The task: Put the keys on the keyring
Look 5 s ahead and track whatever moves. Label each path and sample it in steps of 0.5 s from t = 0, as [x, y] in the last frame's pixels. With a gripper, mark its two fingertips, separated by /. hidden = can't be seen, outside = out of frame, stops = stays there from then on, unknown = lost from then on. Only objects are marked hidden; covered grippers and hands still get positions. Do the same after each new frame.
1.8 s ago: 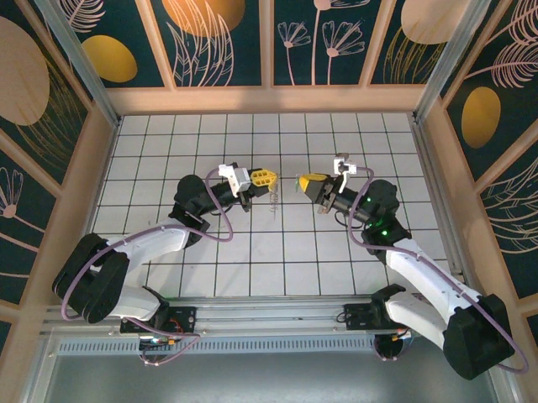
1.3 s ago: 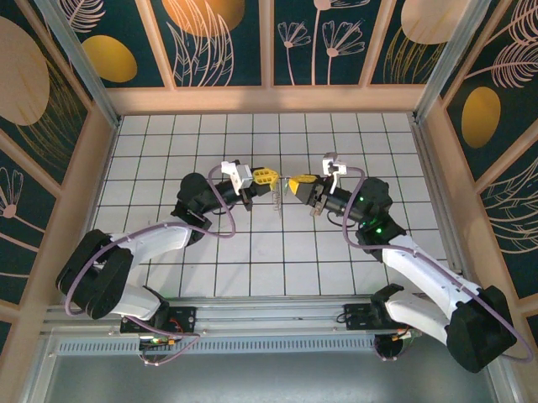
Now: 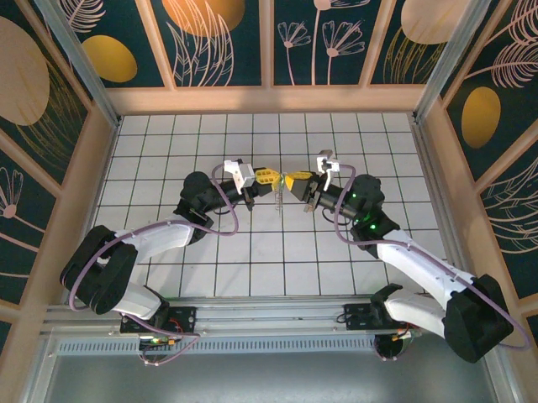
large metal keyring with small rings: [278, 195] [279, 194] [279, 194] [278, 195] [278, 193] [281, 188] [283, 183] [284, 180] [286, 180] stops
key with green tag: [282, 184] [283, 184] [282, 184] [281, 185] [281, 185] [285, 178] [289, 173] stops
robot's left gripper: [279, 176]/[279, 176] [279, 175]/[279, 175] [279, 175]/[279, 176] [280, 174]/[280, 174] [281, 173]/[281, 173] [280, 165]/[281, 165] [281, 158]/[281, 159] [287, 157]/[287, 157] stops
robot's right gripper: [287, 177]/[288, 177] [289, 176]/[289, 176] [291, 177]/[291, 177] [288, 179]/[288, 179] [286, 181]/[286, 180] [305, 175]/[311, 170] [306, 161]/[311, 157] [297, 156]/[301, 152] [295, 156]/[298, 153] [293, 157]/[295, 155] [294, 159]/[294, 159]

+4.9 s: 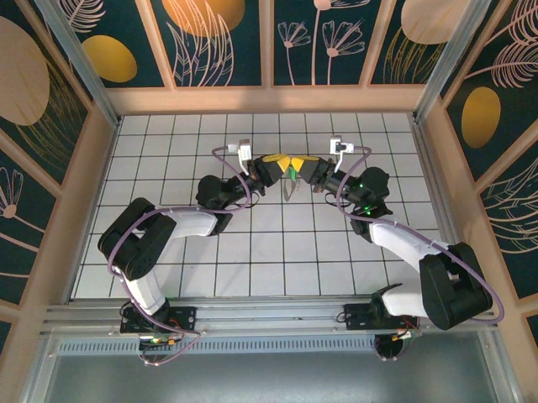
large metal keyring with small rings: [290, 181] [289, 177] [293, 168] [295, 163] [292, 163] stops
key with green tag: [293, 172] [292, 172] [293, 160] [293, 152] stops
robot's left gripper: [289, 158]/[289, 158] [288, 156]/[289, 158] [276, 142]/[284, 151] [273, 125]/[281, 135] [280, 137]/[285, 143] [283, 137]/[286, 142] [285, 135]/[287, 139] [285, 137]/[286, 140] stops
robot's right gripper: [294, 160]/[294, 159] [294, 159]/[294, 158] [297, 150]/[297, 150] [299, 140]/[299, 140] [295, 140]/[295, 140] stops

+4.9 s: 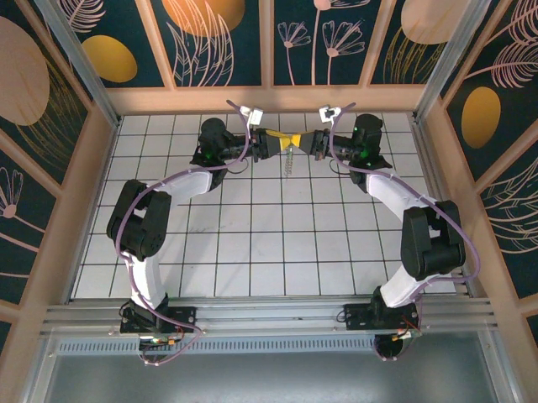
key with green tag: [289, 152] [290, 152] [290, 154] [292, 158] [297, 161] [297, 160] [297, 162] [294, 161] [290, 159] stops
robot's right gripper: [293, 138]/[293, 138] [293, 138]/[293, 138] [301, 138]/[304, 136] [312, 160]/[317, 159] [310, 155]/[314, 152] [301, 155]/[303, 152] [301, 152]/[302, 151] [301, 152]/[301, 152] [293, 157]/[293, 157] [306, 154]/[309, 152] [307, 140]/[311, 140]

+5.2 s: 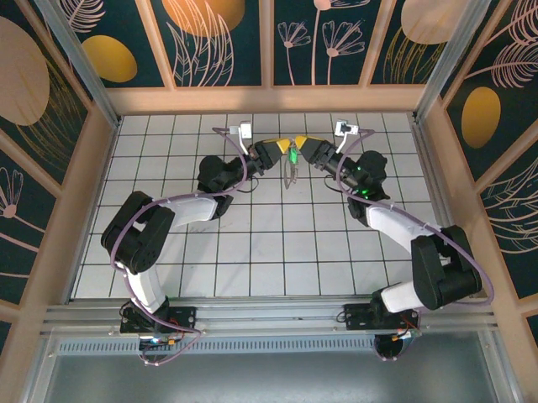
large metal keyring with small rings: [291, 165] [288, 164] [286, 163] [285, 163] [295, 155] [295, 151] [293, 153] [292, 152] [293, 152] [292, 154] [289, 157]
key with green tag: [293, 154] [292, 153] [291, 152] [289, 154] [302, 146] [303, 140] [300, 141] [299, 141] [299, 141] [299, 142] [297, 146]
robot's left gripper: [288, 141]/[288, 141] [287, 139]/[287, 139] [286, 139]/[287, 139] [286, 138]/[286, 138] [278, 123]/[283, 127] [285, 117]/[290, 121] [289, 124]/[293, 128] [292, 126]/[294, 128] [293, 126]/[294, 127] [293, 127]/[293, 127] [290, 140]/[290, 140]
robot's right gripper: [298, 137]/[302, 137] [294, 137]/[297, 137] [291, 135]/[292, 135] [291, 134]/[291, 134] [302, 126]/[302, 126] [301, 126]/[301, 126] [299, 126]/[299, 126] [298, 126]/[298, 126] [297, 126]/[297, 126] [296, 125]/[296, 125] [302, 127]/[304, 128]

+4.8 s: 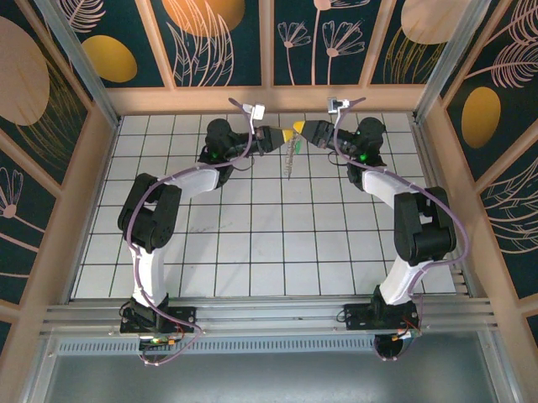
key with green tag: [298, 145] [296, 147] [299, 149] [300, 150] [300, 154] [295, 154] [290, 154] [295, 150] stops
robot's right gripper: [295, 124]/[296, 125] [309, 138]/[311, 137] [304, 148]/[307, 146] [302, 150]/[304, 147] [301, 150]/[301, 150] [295, 153]/[295, 153] [289, 149]/[289, 149] [290, 152]/[292, 151] [316, 150]/[318, 148] [311, 137]/[313, 137] [307, 131]/[308, 130]

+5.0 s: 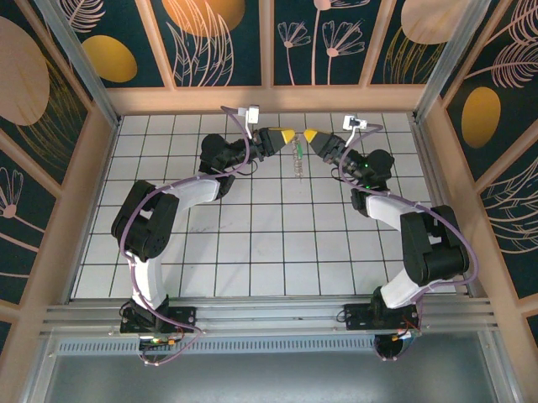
large metal keyring with small rings: [298, 157] [295, 156] [293, 155] [294, 155] [295, 156] [297, 157] [299, 150] [300, 146] [298, 145] [295, 145] [293, 145]
key with green tag: [299, 149] [298, 148] [297, 147] [297, 147] [298, 147] [299, 148] [302, 139] [303, 134] [303, 133] [301, 133] [298, 134]
robot's left gripper: [293, 132]/[293, 132] [293, 132]/[293, 132] [292, 130]/[292, 130] [291, 129]/[291, 129] [291, 130]/[291, 130] [285, 128]/[286, 129] [282, 117]/[286, 119] [288, 122]/[292, 125] [290, 118]/[293, 120] stops
robot's right gripper: [307, 131]/[308, 130] [300, 133]/[300, 133] [299, 130]/[299, 130] [298, 130]/[298, 129] [296, 129]/[296, 129] [300, 130]/[300, 130] [302, 118]/[302, 118] [300, 120]/[300, 120] [300, 117]/[300, 117] [300, 117]/[300, 117] [295, 119]/[295, 119]

